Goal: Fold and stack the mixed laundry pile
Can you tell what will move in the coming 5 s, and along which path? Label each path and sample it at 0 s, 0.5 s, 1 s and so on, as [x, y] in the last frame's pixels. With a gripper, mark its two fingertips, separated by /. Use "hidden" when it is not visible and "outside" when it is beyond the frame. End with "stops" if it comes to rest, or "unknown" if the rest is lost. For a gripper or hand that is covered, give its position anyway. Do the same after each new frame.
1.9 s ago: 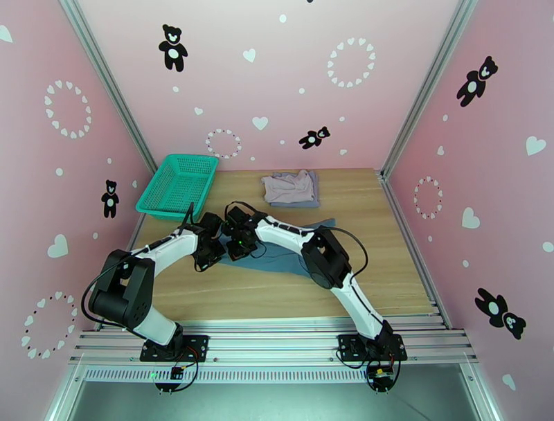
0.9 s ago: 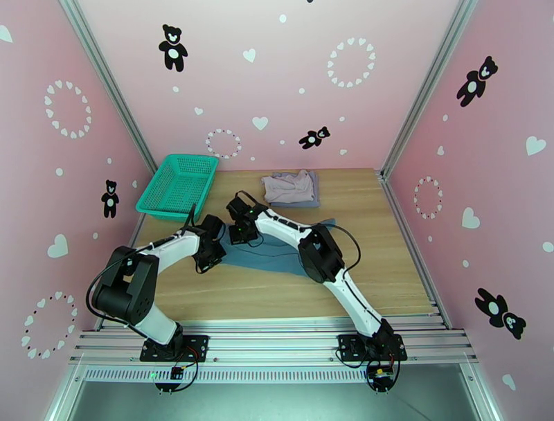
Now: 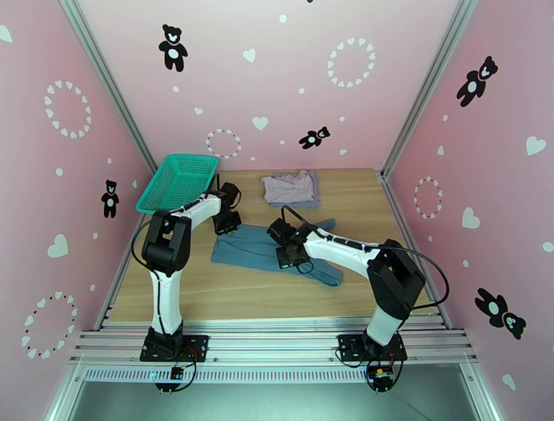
blue tank top: [274, 249] [275, 250] [284, 245] [287, 243] [287, 243] [287, 243] [286, 245] [284, 247] [282, 248] [284, 249] [296, 244]
left gripper: [238, 227]/[227, 231] [235, 235]/[231, 236] [235, 253]/[231, 255] [239, 257]/[236, 258] [233, 258]/[227, 263] [233, 258]/[225, 265] [232, 260]/[228, 264] [230, 262]/[227, 264] [228, 261]/[225, 264] [233, 254]/[230, 257] [252, 236]/[248, 238]
right gripper: [283, 266]/[280, 254] [287, 260]/[285, 256] [300, 239]/[298, 236] [305, 244]/[301, 237] [281, 267]/[276, 258] [268, 283]/[262, 272] [254, 295]/[249, 286] [240, 305]/[237, 301] [241, 306]/[239, 303] [247, 305]/[244, 302] [270, 282]/[267, 278]

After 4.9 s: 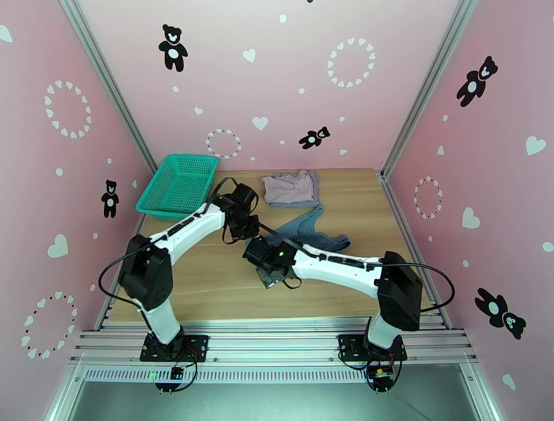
blue tank top: [296, 244] [296, 244] [297, 244] [297, 243] [296, 244] [292, 246] [282, 255] [273, 262] stops
left gripper: [250, 236]/[247, 238] [258, 234]/[251, 236] [265, 231]/[255, 235] [273, 228]/[260, 233] [263, 236]/[255, 240] [254, 243]/[251, 245] [242, 254]/[239, 255] [236, 263]/[232, 265] [263, 244]/[256, 246] [290, 226]/[280, 227] [299, 220]/[291, 221]
right gripper: [267, 284]/[265, 281] [277, 278]/[273, 272] [287, 271]/[280, 264] [296, 265]/[288, 256] [277, 277]/[272, 270] [263, 287]/[260, 284] [252, 299]/[249, 295] [252, 306]/[249, 301] [280, 285]/[278, 279] [307, 265]/[306, 257] [318, 256]/[317, 250]

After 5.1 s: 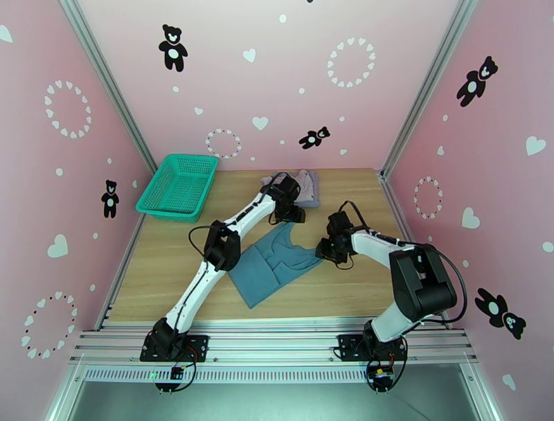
blue tank top: [271, 263] [272, 262] [274, 258] [268, 263] [262, 270] [261, 271] [261, 271] [261, 271] [262, 273] [262, 277] [263, 282]
left gripper: [298, 221]/[291, 222] [295, 222]/[292, 222] [290, 210]/[287, 210] [266, 224]/[263, 225] [246, 246]/[243, 247] [237, 256]/[233, 257] [236, 254]/[228, 256] [226, 247]/[215, 252] [216, 244]/[205, 249] stops
right gripper: [318, 256]/[317, 251] [319, 250]/[318, 246] [311, 245]/[310, 242] [290, 269]/[289, 265] [264, 298]/[262, 295] [256, 303]/[253, 298] [263, 283]/[258, 274] [261, 252]/[255, 241] [249, 243]/[244, 233] [245, 259]/[241, 251] [241, 274]/[238, 269]

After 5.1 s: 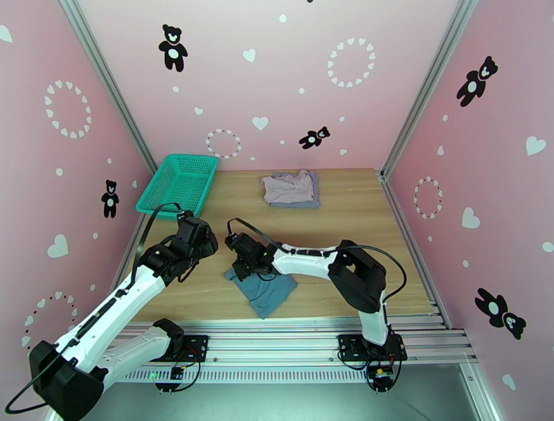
blue tank top: [263, 282] [263, 283] [263, 282] [265, 278] [269, 260] [271, 249] [271, 249] [272, 249] [272, 249] [272, 248] [275, 246]
left gripper: [216, 247]/[205, 252] [220, 250]/[210, 256] [233, 262]/[225, 270] [258, 278]/[252, 285] [265, 254]/[259, 258] [270, 229]/[260, 231] [263, 217]/[250, 220] [273, 249]/[259, 257] [273, 258]/[261, 266] [268, 258]/[260, 264] [271, 253]/[267, 257]
right gripper: [240, 277]/[237, 273] [242, 282]/[237, 274] [259, 273]/[253, 263] [288, 280]/[284, 269] [285, 287]/[282, 277] [287, 277]/[286, 265] [297, 240]/[293, 228] [291, 237]/[286, 226] [289, 236]/[284, 226] [288, 235]/[285, 230] [287, 237]/[285, 234]

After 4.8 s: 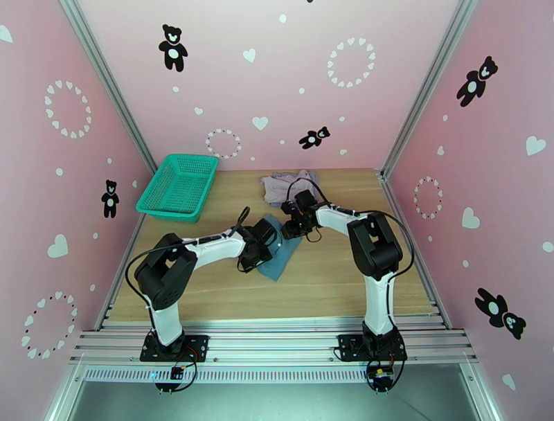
blue tank top: [273, 248] [280, 243] [281, 225] [283, 208] [285, 191] [287, 183] stops
left gripper: [267, 257]/[262, 261] [277, 248]/[274, 250] [275, 224]/[272, 226] [275, 205]/[272, 208] [274, 187]/[272, 191] [274, 175]/[273, 180] [275, 167]/[275, 177] [277, 164]/[277, 175] [277, 171]/[276, 180] [266, 181]/[262, 186] [194, 197]/[174, 204]
right gripper: [287, 236]/[285, 233] [288, 238]/[287, 235] [290, 223]/[288, 219] [294, 207]/[293, 203] [299, 190]/[298, 187] [301, 181]/[301, 176] [301, 180]/[301, 171] [299, 179]/[301, 168] [297, 181]/[299, 172] [303, 190]/[308, 184] [341, 221]/[368, 221]

